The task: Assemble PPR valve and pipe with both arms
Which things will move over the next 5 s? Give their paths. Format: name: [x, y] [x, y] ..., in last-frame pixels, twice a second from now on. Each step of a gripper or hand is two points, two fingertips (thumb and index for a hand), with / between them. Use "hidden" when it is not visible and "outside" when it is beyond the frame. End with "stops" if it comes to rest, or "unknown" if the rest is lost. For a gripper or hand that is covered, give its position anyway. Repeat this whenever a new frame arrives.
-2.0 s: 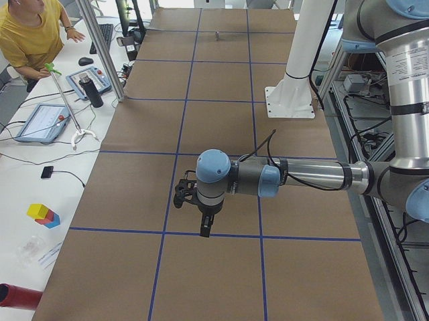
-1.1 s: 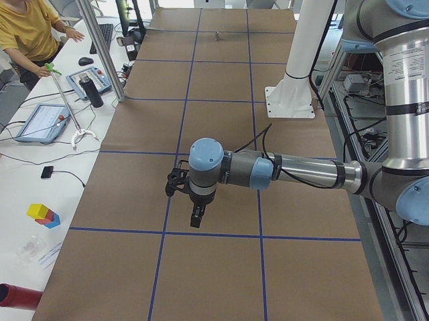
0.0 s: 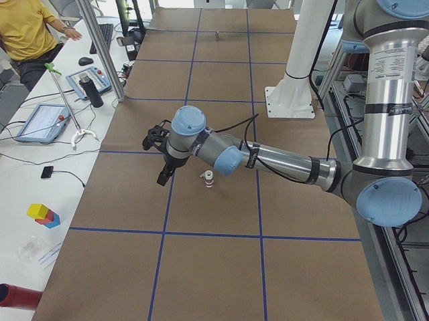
white PPR valve: [208, 179] [208, 179] [208, 179] [208, 179] [208, 179] [208, 178] [208, 178] [207, 173] [200, 147] [201, 119] [207, 98]
robot's left gripper: [163, 183]/[176, 165] [176, 160]/[187, 142] [186, 168]/[194, 152] [197, 181]/[204, 166] [202, 183]/[210, 169] [205, 183]/[212, 170] [206, 184]/[213, 172] [207, 179]/[211, 172] [201, 155]/[204, 148] [202, 120]/[204, 114] [209, 96]/[209, 91]

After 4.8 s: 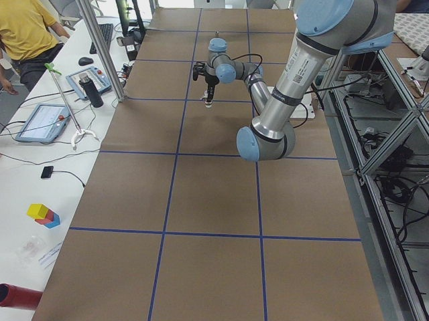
robot's left gripper: [209, 102]/[209, 97] [208, 91]/[208, 86] [207, 95]/[207, 90] [207, 97]/[207, 90] [205, 94]/[207, 84] [201, 94]/[205, 84] [185, 122]/[195, 111] [169, 175]/[183, 161] [169, 208]/[182, 190] [171, 211]/[185, 193] [173, 212]/[186, 194]
robot's right gripper: [209, 4]/outside [209, 4]/outside [209, 4]/outside [209, 4]/outside [209, 4]/outside [208, 4]/outside [208, 2]/outside [208, 5]/[207, 0] [212, 17]/[212, 12] [215, 28]/[215, 22] [215, 33]/[215, 28]

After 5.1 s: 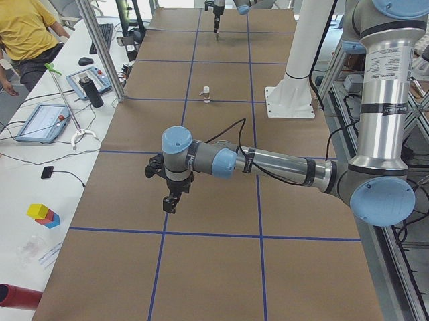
short metal pipe fitting: [217, 35] [217, 35] [217, 35] [217, 35] [215, 35] [207, 33] [199, 33] [198, 44] [197, 55] [201, 65] [205, 74]
hand on the left: [14, 89]/[18, 94] [14, 89]/[18, 94] [15, 89]/[19, 94] [15, 89]/[19, 94] [15, 89]/[19, 94] [16, 89]/[20, 94] [16, 89]/[20, 94] [15, 89]/[19, 94] [14, 89]/[18, 93] [16, 65]/[24, 69] [19, 42]/[30, 45]
robot's left gripper: [173, 212]/[186, 194] [173, 212]/[186, 193] [173, 211]/[186, 193] [173, 212]/[186, 193] [173, 213]/[186, 195] [184, 223]/[191, 201] [186, 232]/[193, 208] [183, 237]/[191, 213] [183, 230]/[191, 207] [184, 230]/[192, 206] [188, 229]/[196, 206]
robot's right gripper: [216, 34]/[216, 29] [216, 36]/[216, 32] [217, 37]/[217, 33] [217, 37]/[217, 34] [216, 37]/[216, 35] [208, 35]/[208, 33] [200, 32]/[200, 30] [195, 41]/[196, 39] [197, 54]/[199, 52] [199, 71]/[202, 69] [205, 81]/[208, 79]

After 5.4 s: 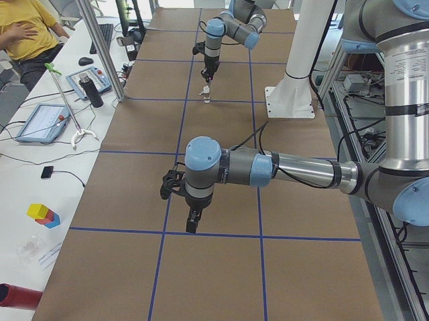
hand on the left: [21, 23]/[34, 26] outside outside outside outside [32, 35]/[44, 41] [27, 37]/[35, 42] [22, 38]/[27, 43] stops
robot's left gripper: [192, 230]/[200, 206] [194, 230]/[202, 206] [194, 230]/[202, 206] [194, 230]/[202, 206] [194, 230]/[202, 206] [194, 230]/[202, 206] [201, 233]/[207, 209] [206, 237]/[211, 213] stops
robot's right gripper: [208, 83]/[210, 81] [205, 82]/[208, 80] [205, 84]/[208, 81] [205, 85]/[208, 82] [205, 85]/[209, 82] [202, 85]/[211, 77] [189, 67]/[198, 60] [175, 36]/[182, 30] [179, 16]/[182, 10] [195, 8]/[195, 2] [209, 5]/outside

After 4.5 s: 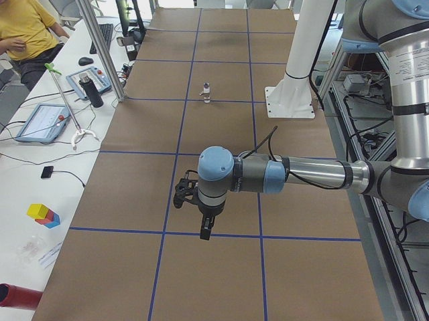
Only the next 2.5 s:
robot's right gripper: [196, 8]/[196, 1] [210, 5]/outside [214, 4]/outside stops

